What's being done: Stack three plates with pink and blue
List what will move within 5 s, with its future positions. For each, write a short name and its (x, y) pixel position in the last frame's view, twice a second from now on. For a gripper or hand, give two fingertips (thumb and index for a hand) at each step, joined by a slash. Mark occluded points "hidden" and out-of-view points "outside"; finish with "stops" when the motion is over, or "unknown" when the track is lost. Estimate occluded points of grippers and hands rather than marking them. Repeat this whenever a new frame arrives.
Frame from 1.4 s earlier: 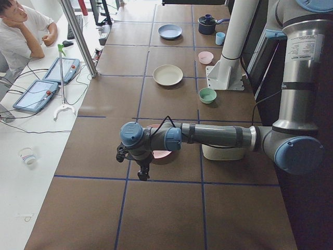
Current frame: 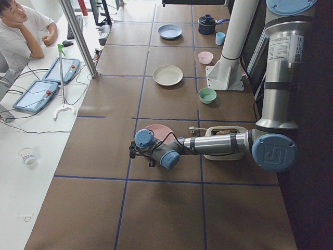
pink plate: (158, 142) (156, 120) (154, 98) (157, 76) (161, 76) (164, 75) (168, 74) stops
hand on the left: (7, 22)/(3, 18) (7, 22)/(3, 18) (7, 22)/(3, 18) (9, 21)/(4, 17) (16, 18)/(14, 14) (22, 14)/(24, 12) (29, 11)/(33, 9) stops
hand on the right: (42, 37)/(44, 41) (42, 37)/(44, 41) (42, 37)/(44, 41) (42, 35)/(43, 39) (39, 28)/(39, 29) (35, 20)/(35, 19) (33, 13)/(31, 10) (31, 12)/(29, 9) stops
robot's left gripper: (156, 162)/(156, 156) (154, 156)/(155, 154) (148, 128)/(148, 127) (155, 88)/(155, 88) (164, 81)/(164, 80) (163, 82)/(165, 73) (160, 80)/(162, 68) stops
robot's right gripper: (164, 7)/(164, 4) (165, 8)/(164, 4) (165, 8)/(164, 5) (164, 8)/(164, 5) (164, 9)/(164, 6) (164, 10)/(164, 7) (168, 17)/(167, 14) (167, 23)/(168, 20) (168, 26)/(169, 24) (170, 27)/(170, 26) (170, 28)/(170, 27)

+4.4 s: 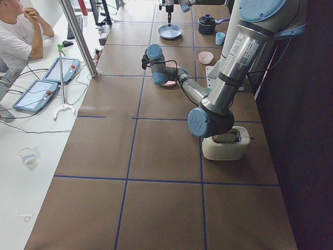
blue plate: (170, 31) (170, 32) (167, 34) (164, 45) (168, 64) (168, 68) (168, 72) stops
hand on the left: (23, 11)/(29, 10) (26, 11)/(31, 10) (26, 11)/(32, 10) (26, 11)/(32, 10) (27, 12)/(33, 10) (25, 13)/(31, 10) (23, 14)/(29, 10) (25, 13)/(30, 10) (28, 12)/(33, 9) (32, 10)/(36, 8) (24, 12)/(25, 8)
hand on the right: (28, 12)/(25, 9) (30, 11)/(27, 8) (30, 11)/(28, 8) (30, 11)/(27, 9) (31, 12)/(29, 9) (29, 12)/(27, 9) (27, 13)/(25, 10) (28, 13)/(26, 9) (32, 12)/(30, 8) (35, 11)/(34, 7) (32, 10)/(29, 6)
robot's left gripper: (161, 78)/(163, 66) (162, 79)/(164, 66) (162, 77)/(164, 65) (161, 76)/(163, 64) (160, 76)/(162, 63) (160, 76)/(162, 63) (153, 84)/(155, 71) (132, 116)/(138, 104) (116, 148)/(127, 134) (124, 171)/(133, 154) (137, 176)/(143, 158)
robot's right gripper: (169, 27)/(169, 26) (170, 27)/(170, 27) (167, 27)/(167, 27) (164, 39)/(164, 39) (168, 57)/(168, 57) (169, 61)/(169, 61) (161, 48)/(163, 46) (157, 25)/(157, 22) (160, 8)/(158, 4) (163, 1)/outside (164, 2)/outside

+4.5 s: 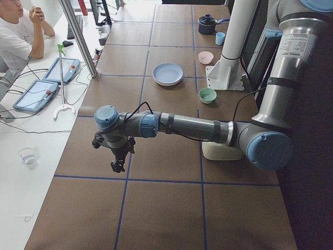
hand on the left: (32, 10)/(36, 8) (24, 12)/(26, 8) (17, 14)/(15, 9) (18, 13)/(20, 6) (21, 12)/(24, 7) (24, 12)/(28, 9) (27, 12)/(32, 11) (28, 15)/(33, 15) (28, 17)/(33, 18) (26, 21)/(31, 22) (22, 24)/(26, 26)
hand on the right: (35, 11)/(34, 7) (32, 10)/(29, 6) (29, 9)/(25, 4) (28, 8)/(24, 3) (29, 10)/(26, 6) (31, 12)/(28, 8) (32, 14)/(30, 11) (33, 19)/(31, 15) (33, 24)/(31, 19) (33, 31)/(31, 27) (33, 40)/(30, 38)
robot's left gripper: (124, 170)/(133, 154) (137, 175)/(143, 158) (149, 177)/(153, 159) (152, 174)/(155, 156) (152, 177)/(155, 159) (148, 181)/(153, 163) (148, 180)/(152, 162) (148, 179)/(152, 161) (146, 183)/(151, 165) stops

